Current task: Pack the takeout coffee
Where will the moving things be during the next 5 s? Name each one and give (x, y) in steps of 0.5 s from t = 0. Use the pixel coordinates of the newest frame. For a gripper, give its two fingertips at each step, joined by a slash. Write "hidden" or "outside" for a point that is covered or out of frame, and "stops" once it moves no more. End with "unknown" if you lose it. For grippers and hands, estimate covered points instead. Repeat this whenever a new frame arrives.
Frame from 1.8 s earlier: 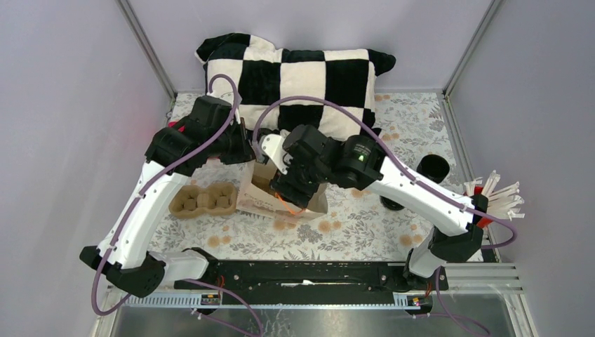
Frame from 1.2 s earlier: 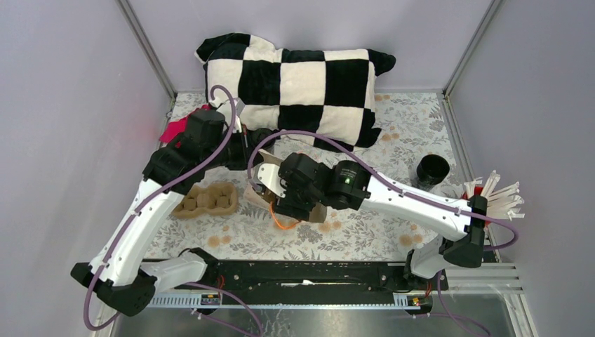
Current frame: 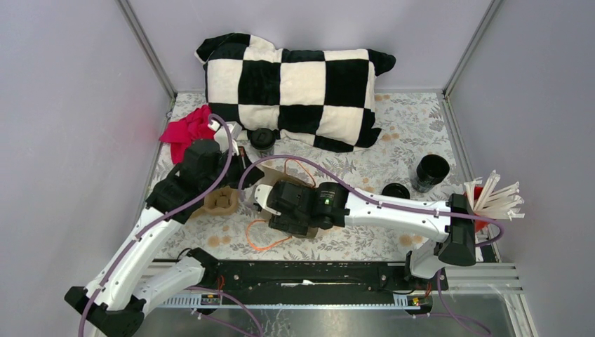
paper bag with orange handles: (286, 201) (284, 205) (284, 196) (279, 193) (277, 191) (278, 190) (281, 186) (282, 181) (282, 179) (283, 182) (285, 186)
robot's left gripper: (264, 173)/(264, 173) (261, 171)/(261, 171) (259, 161)/(259, 161) (245, 166)/(245, 166) (244, 174)/(244, 174) (248, 177)/(248, 177) (250, 180)/(250, 180) (252, 178)/(252, 178) (255, 178)/(255, 178) (250, 185)/(250, 185) (248, 184)/(248, 184)
robot's right gripper: (295, 221)/(301, 197) (291, 232)/(295, 209) (292, 214)/(298, 191) (287, 211)/(295, 189) (287, 197)/(296, 175) (293, 201)/(301, 179) (298, 190)/(306, 169) (296, 181)/(306, 161) (295, 178)/(305, 158) (296, 185)/(305, 164) (298, 195)/(305, 173)

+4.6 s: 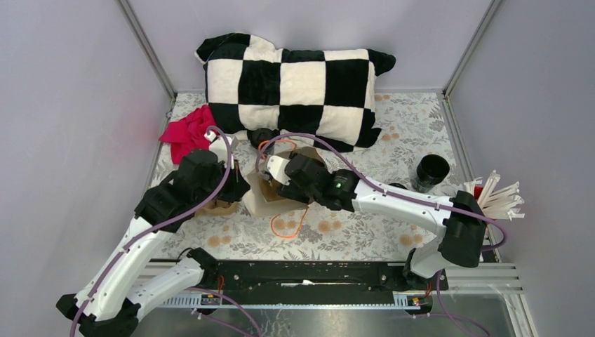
paper bag with orange handles: (284, 183) (285, 187) (286, 191) (282, 192) (287, 194) (287, 190) (286, 185) (286, 181) (285, 178) (289, 178) (296, 181)
brown cardboard cup carrier: (283, 186) (282, 192) (282, 198) (277, 199) hidden hidden (282, 185) (282, 182) (282, 180) (284, 182) (288, 189)
robot's left gripper: (249, 186)/(249, 186) (247, 180)/(248, 180) (242, 181)/(249, 181) (245, 195)/(245, 195) (252, 194)/(252, 194) (251, 194)/(251, 194) (252, 190)/(252, 190) (254, 189)/(254, 189) (254, 189)/(254, 189) (262, 192)/(262, 192) (270, 202)/(270, 202)
robot's right gripper: (297, 187)/(306, 165) (296, 198)/(304, 177) (292, 202)/(302, 181) (286, 202)/(291, 179) (294, 204)/(294, 181) (304, 194)/(307, 172) (302, 187)/(306, 165) (299, 181)/(304, 160) (289, 175)/(295, 155) (292, 177)/(298, 157) (306, 193)/(310, 171)

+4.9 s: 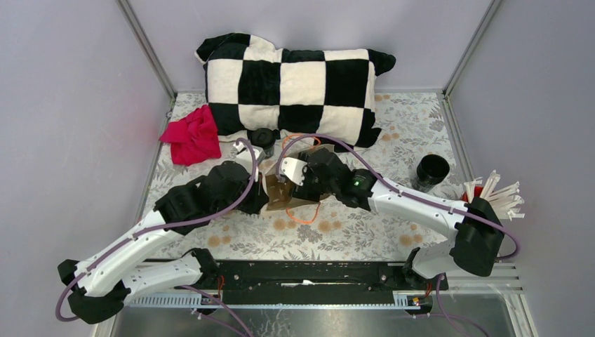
paper bag with orange handles: (297, 180) (293, 184) (290, 188) (288, 190) (286, 192) (284, 194) (283, 196) (281, 197) (272, 199) (265, 203) (263, 205)
black lidded coffee cup: hidden hidden hidden hidden hidden hidden hidden (294, 203) (285, 203) (278, 205) (276, 205)
brown cardboard cup carrier: (289, 188) (286, 193) (284, 196) hidden hidden hidden hidden (281, 204) hidden hidden hidden
robot's left gripper: (268, 198)/(268, 198) (269, 207)/(269, 207) (257, 197)/(257, 197) (249, 193)/(249, 193) (247, 191)/(247, 191) (250, 188)/(250, 188) (248, 187)/(248, 187) (242, 192)/(242, 192) (231, 202)/(231, 202) (225, 214)/(225, 214) (226, 222)/(226, 222)
robot's right gripper: (303, 187)/(308, 165) (305, 203)/(308, 181) (297, 205)/(298, 183) (289, 208)/(289, 187) (288, 208)/(288, 188) (295, 217)/(301, 192) (290, 206)/(303, 180) (283, 143)/(311, 121) (288, 98)/(317, 87) (277, 136)/(299, 124) (258, 153)/(276, 138)

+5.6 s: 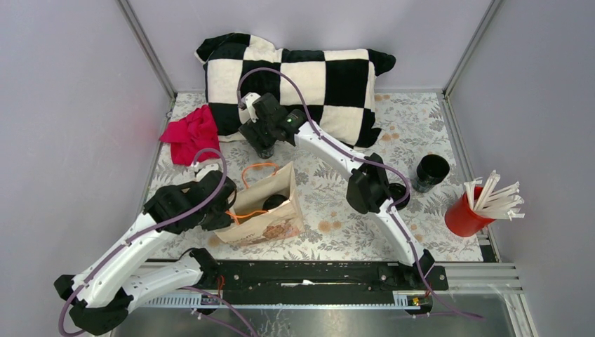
paper bag with orange handles: (262, 206) (262, 206) (262, 205) (269, 201) (283, 192) (282, 188) stops
black lidded coffee cup: (275, 205) (275, 205) (276, 204) (281, 203) (291, 200) (292, 193) stops
black lidded coffee cup: (263, 142) (264, 145) (269, 146) (297, 149) (344, 161) (359, 174) (360, 182) (362, 187) stops
robot's left gripper: (229, 222)/(229, 222) (229, 221)/(229, 221) (228, 221)/(228, 221) (231, 210)/(231, 210) (246, 182)/(246, 182) (246, 171)/(249, 171) (239, 172)/(248, 171) (228, 164)/(245, 162) (226, 164)/(246, 162) (223, 164)/(248, 162) (221, 164)/(247, 162)
robot's right gripper: (255, 146)/(273, 129) (256, 149)/(272, 133) (259, 146)/(274, 131) (288, 142)/(304, 125) (339, 157)/(358, 143) (354, 173)/(374, 161) (353, 176)/(374, 165) (350, 183)/(373, 171) (350, 184)/(375, 173) (348, 177)/(373, 169) (355, 177)/(379, 172)

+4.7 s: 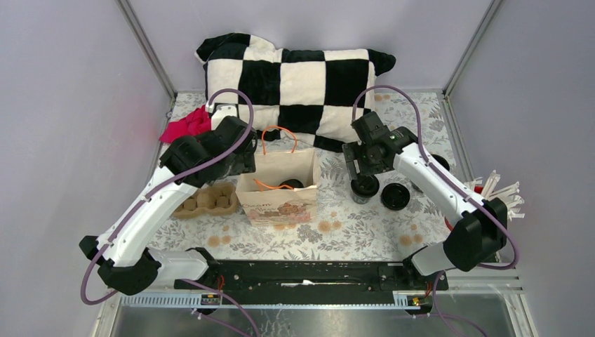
paper bag with orange handles: (280, 187) (280, 187) (280, 187) (280, 186) (280, 185) (281, 183) (282, 178) (284, 173) (286, 169) (288, 165) (290, 163)
black lidded coffee cup: (364, 189) (364, 189) (364, 189) (360, 162) (355, 135) (351, 118) hidden hidden hidden hidden hidden
robot's left gripper: (222, 164)/(247, 162) (221, 165)/(248, 162) (221, 164)/(246, 161) (220, 164)/(246, 161) (234, 170)/(244, 169) (251, 159)/(251, 159) (257, 151)/(257, 151) (256, 148)/(256, 148) (258, 149)/(258, 149) (259, 155)/(259, 155) (259, 156)/(259, 156)
robot's right gripper: (354, 177)/(378, 171) (354, 184)/(378, 179) (356, 186)/(378, 181) (357, 186)/(378, 181) (360, 167)/(381, 162) (329, 128)/(349, 114) (288, 168)/(304, 148) (274, 186)/(289, 162) (281, 186)/(297, 164) (275, 182)/(289, 161) (275, 175)/(290, 155)

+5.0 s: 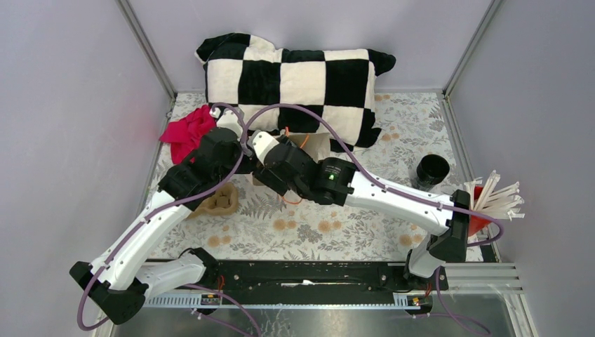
paper bag with orange handles: (290, 163) (286, 152) (284, 157) (282, 165) (281, 171) (279, 176) (275, 178) (276, 177) (273, 176) (272, 173) (275, 171)
robot's left gripper: (259, 156)/(259, 156) (256, 166)/(256, 166) (254, 175)/(254, 175) (252, 178)/(252, 178) (251, 181)/(251, 181) (250, 184)/(250, 184) (243, 186)/(243, 186) (239, 185)/(239, 185) (238, 185)/(238, 185) (240, 183)/(240, 183) (250, 184)/(250, 184)
robot's right gripper: (275, 175)/(290, 155) (281, 165)/(296, 145) (270, 167)/(281, 145) (283, 176)/(292, 154) (276, 196)/(284, 173) (265, 187)/(274, 165) (258, 185)/(267, 163) (270, 190)/(279, 169) (260, 185)/(270, 165) (265, 181)/(278, 163) (275, 186)/(287, 167)

